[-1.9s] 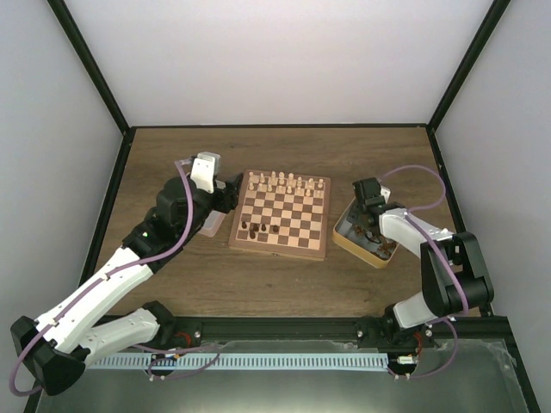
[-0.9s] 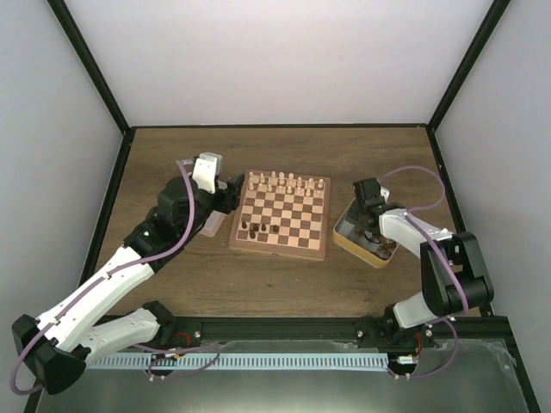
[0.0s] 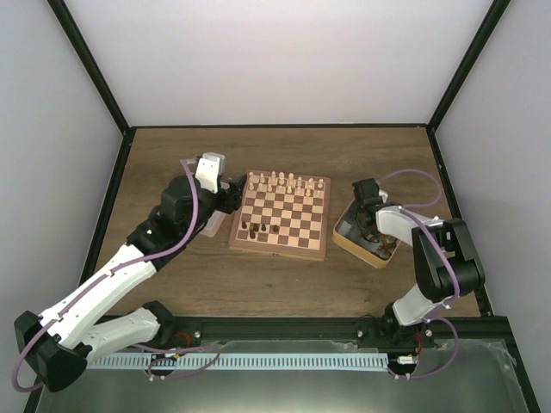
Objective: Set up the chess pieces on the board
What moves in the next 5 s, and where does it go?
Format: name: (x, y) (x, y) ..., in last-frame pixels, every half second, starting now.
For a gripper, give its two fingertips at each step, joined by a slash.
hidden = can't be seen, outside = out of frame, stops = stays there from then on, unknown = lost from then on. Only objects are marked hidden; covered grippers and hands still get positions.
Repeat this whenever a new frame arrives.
dark chess rook: hidden (342, 224) hidden hidden hidden hidden hidden hidden hidden hidden (243, 234)
robot's left gripper: (223, 170)/(246, 176) (248, 178)/(267, 186) (294, 217)/(310, 226) (299, 220)/(309, 224) (303, 218)/(309, 220) (295, 222)/(298, 224) (245, 232)/(248, 232) (237, 239)/(240, 239) (241, 234)/(246, 235) (234, 231)/(243, 232) (246, 191)/(257, 194)
robot's right gripper: (358, 218)/(362, 220) (349, 200)/(352, 203) (309, 215)/(310, 219) (305, 213)/(305, 217) (304, 215)/(305, 218) (303, 196)/(310, 210) (311, 201)/(324, 212) (314, 201)/(327, 212) (315, 202)/(328, 213) (321, 203)/(335, 213) (359, 218)/(376, 229)

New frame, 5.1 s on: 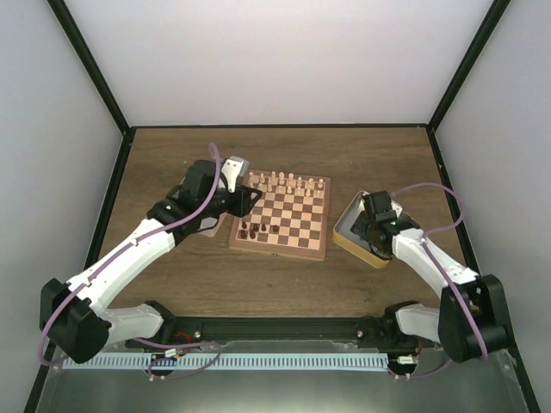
tall dark chess piece: hidden hidden hidden hidden hidden hidden (365, 229) (362, 231) hidden hidden (325, 206)
robot's left gripper: (250, 190)/(261, 193) (250, 190)/(261, 194) (249, 190)/(260, 194) (249, 190)/(260, 194) (249, 190)/(260, 194) (252, 191)/(263, 195) (262, 193)/(273, 195) stops
robot's right gripper: (360, 224)/(377, 236) (363, 236)/(375, 244) (364, 220)/(374, 225) (368, 224)/(374, 227) (371, 222)/(373, 224) (375, 207)/(376, 208) (341, 202)/(341, 202) (350, 200)/(360, 204) (358, 225)/(369, 231) (364, 219)/(367, 220) (352, 193)/(355, 194)

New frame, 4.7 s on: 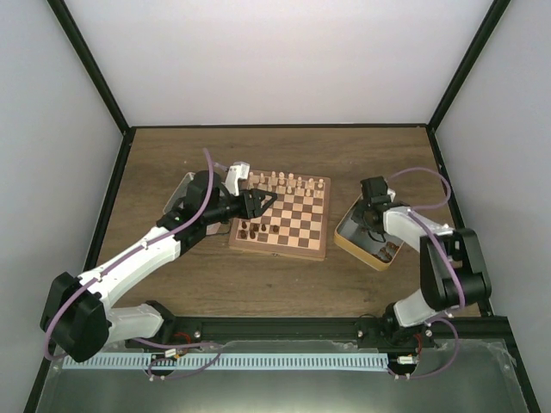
tall dark chess piece: hidden (325, 206) (309, 214) (295, 218) (290, 210) (295, 190) (294, 181) (292, 179) (293, 181) (302, 187) hidden
small dark chess piece: hidden hidden hidden hidden hidden (287, 177) (285, 175) (282, 175) (271, 176) (244, 176) hidden
robot's left gripper: (265, 195)/(276, 196) (268, 193)/(280, 193) (278, 197)/(287, 196) (285, 205)/(288, 203) (285, 201)/(287, 200) (282, 177)/(283, 175) (278, 168)/(279, 166) (278, 168)/(278, 166) (267, 175)/(269, 173) (225, 177)/(228, 177) (212, 178)/(215, 178)
robot's right gripper: (365, 216)/(369, 218) (320, 194)/(323, 193) (289, 213)/(290, 211) (286, 211)/(287, 209) (283, 211)/(288, 204) (294, 198)/(297, 197) (300, 183)/(299, 185) (296, 182)/(296, 183) (298, 184)/(298, 185) (315, 209)/(318, 209) (304, 221)/(307, 220)

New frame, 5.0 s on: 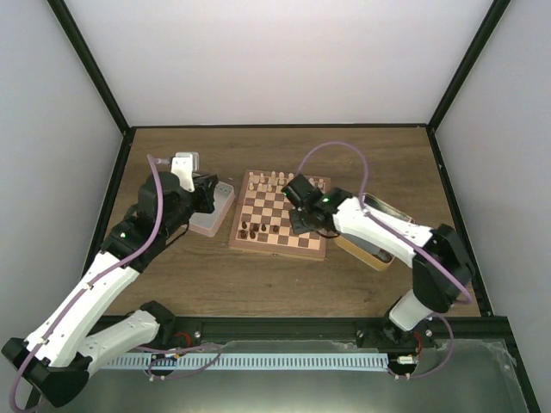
robot's left gripper: (211, 177)/(215, 177) (202, 171)/(206, 171) (190, 169)/(194, 169) stops
robot's right gripper: (302, 221)/(305, 221) (289, 231)/(291, 230) (280, 231)/(293, 224) (284, 224)/(296, 221) (284, 226)/(287, 226) (279, 232)/(287, 230) (280, 217)/(294, 217) (292, 214)/(308, 219) (278, 232)/(292, 233) (276, 234)/(286, 233) (278, 234)/(282, 233)

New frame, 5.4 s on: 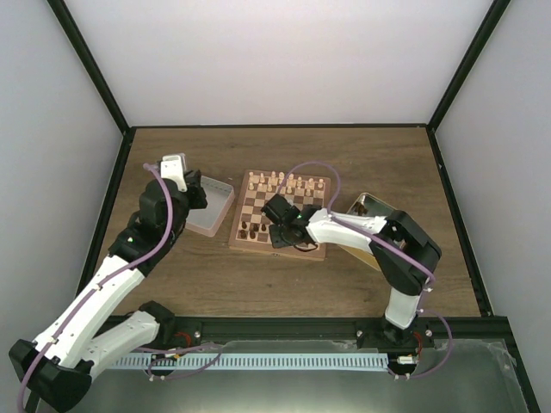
small dark chess piece: hidden hidden (287, 204) hidden hidden hidden (313, 242) stops
robot's left gripper: (194, 172)/(198, 171) (221, 179)/(224, 180) (275, 192)/(277, 193) (304, 224)/(307, 225) (312, 240)/(315, 242) (313, 239)/(316, 241) (309, 231)/(321, 238) (280, 199)/(296, 205) (261, 199)/(278, 205) (256, 198)/(274, 203) (256, 198)/(274, 203)
robot's right gripper: (279, 238)/(285, 237) (278, 213)/(296, 214) (326, 205)/(341, 213) (339, 206)/(354, 216) (353, 203)/(368, 214) (354, 204)/(369, 216) (353, 205)/(368, 216) (369, 216)/(383, 226) (379, 225)/(392, 236) (380, 224)/(391, 233) (383, 222)/(390, 227)

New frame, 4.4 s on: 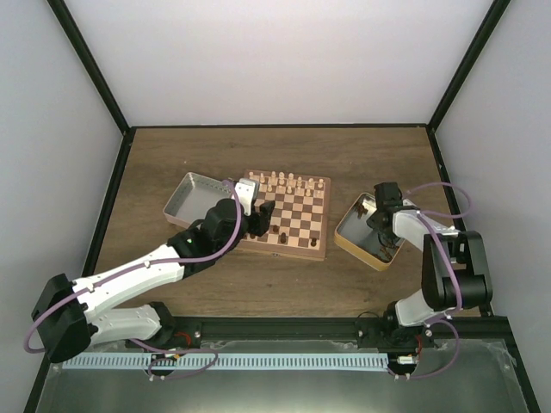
brown chess piece: hidden hidden hidden hidden (304, 219) (301, 220) (301, 216) (300, 201) (299, 190) (297, 189) (293, 188)
robot's left gripper: (257, 198)/(274, 203) (256, 198)/(274, 203) (258, 198)/(276, 204) (274, 184)/(291, 188) (287, 198)/(296, 197) (294, 202)/(297, 201) (296, 202)/(297, 202) (292, 180)/(293, 180) (290, 176)/(290, 175) (290, 178)/(290, 176) (274, 178)/(275, 177)
robot's right gripper: (380, 223)/(391, 233) (382, 222)/(392, 229) (379, 218)/(382, 221) (331, 196)/(334, 196) (296, 213)/(297, 211) (294, 214)/(295, 212) (293, 213)/(295, 207) (304, 203)/(304, 207) (306, 193)/(304, 198) (303, 194)/(301, 196) (299, 197)/(299, 197)

